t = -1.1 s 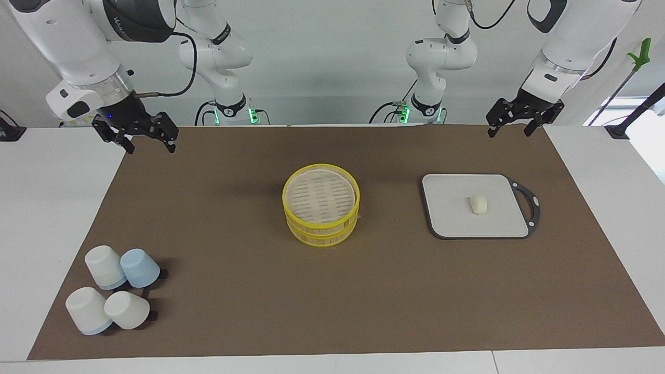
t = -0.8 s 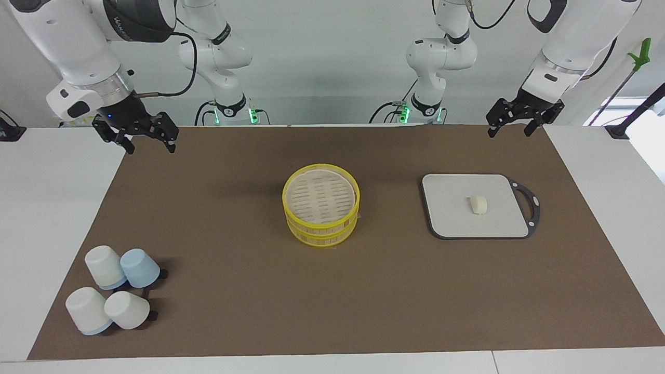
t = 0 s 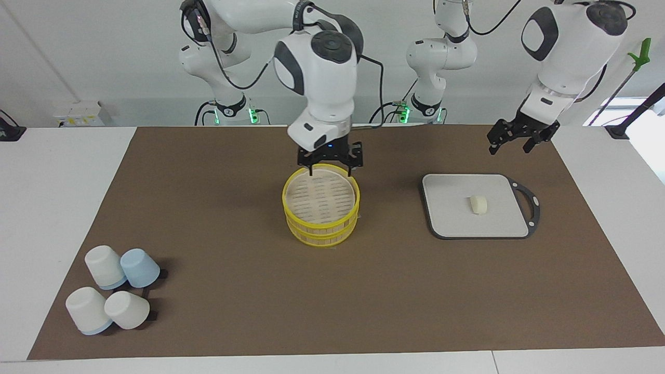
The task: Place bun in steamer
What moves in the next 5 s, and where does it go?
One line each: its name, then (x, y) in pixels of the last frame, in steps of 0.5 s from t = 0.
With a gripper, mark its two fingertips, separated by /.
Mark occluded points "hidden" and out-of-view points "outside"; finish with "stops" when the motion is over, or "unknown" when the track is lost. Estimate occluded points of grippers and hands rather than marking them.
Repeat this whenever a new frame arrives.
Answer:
yellow-rimmed steamer lid: (321, 198) (321, 198) (321, 198) (321, 198) (319, 198) (293, 193) (216, 190) (163, 192) (163, 191) (171, 191) (255, 192)
small white bun: (478, 205) (478, 205) (478, 205) (478, 205) (479, 206) (486, 192) (432, 184) (345, 201) (330, 210) (329, 211) hidden
robot's left gripper: (494, 153)/(525, 151) (476, 190)/(502, 188) (469, 204)/(495, 201) (469, 206)/(484, 205) (474, 206)/(481, 205) (480, 191)/(488, 190) (391, 183)/(399, 181) (328, 204)/(336, 202) (323, 212)/(336, 209) (333, 207)/(360, 200) (435, 178)/(465, 171)
robot's right gripper: (314, 174)/(349, 175) (342, 194)/(372, 194) (345, 196)/(362, 195) (346, 197)/(362, 196) (356, 197)/(358, 197) (333, 190)/(336, 190) (226, 179)/(229, 179) (198, 178)/(200, 177) (208, 176)/(211, 175) (215, 178)/(218, 178) (293, 178)/(296, 177)

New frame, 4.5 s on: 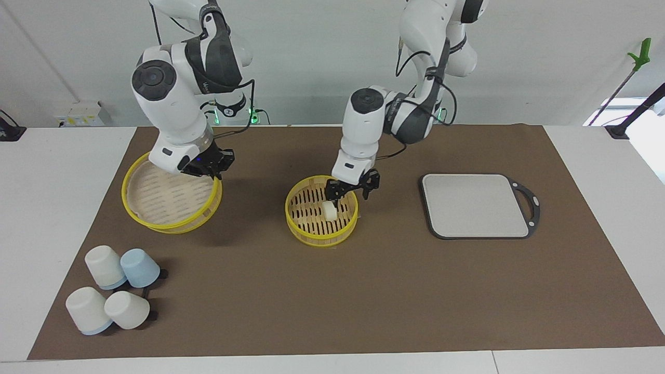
yellow-rimmed steamer lid: (171, 191) (255, 192) (309, 198) (318, 203) stops
robot's left gripper: (334, 207)/(361, 199) (436, 178)/(466, 171) (481, 151)/(512, 146) (481, 145)/(513, 141) (485, 145)/(517, 141) (484, 140)/(516, 136) stops
robot's right gripper: (215, 178)/(218, 178) (294, 178)/(297, 177) (351, 198)/(354, 198) (352, 204)/(355, 204) (359, 200)/(362, 200) (357, 198)/(359, 198) (350, 198)/(362, 197) (324, 197)/(356, 198) (224, 167)/(259, 171) (169, 151)/(206, 153) (165, 152)/(202, 154)

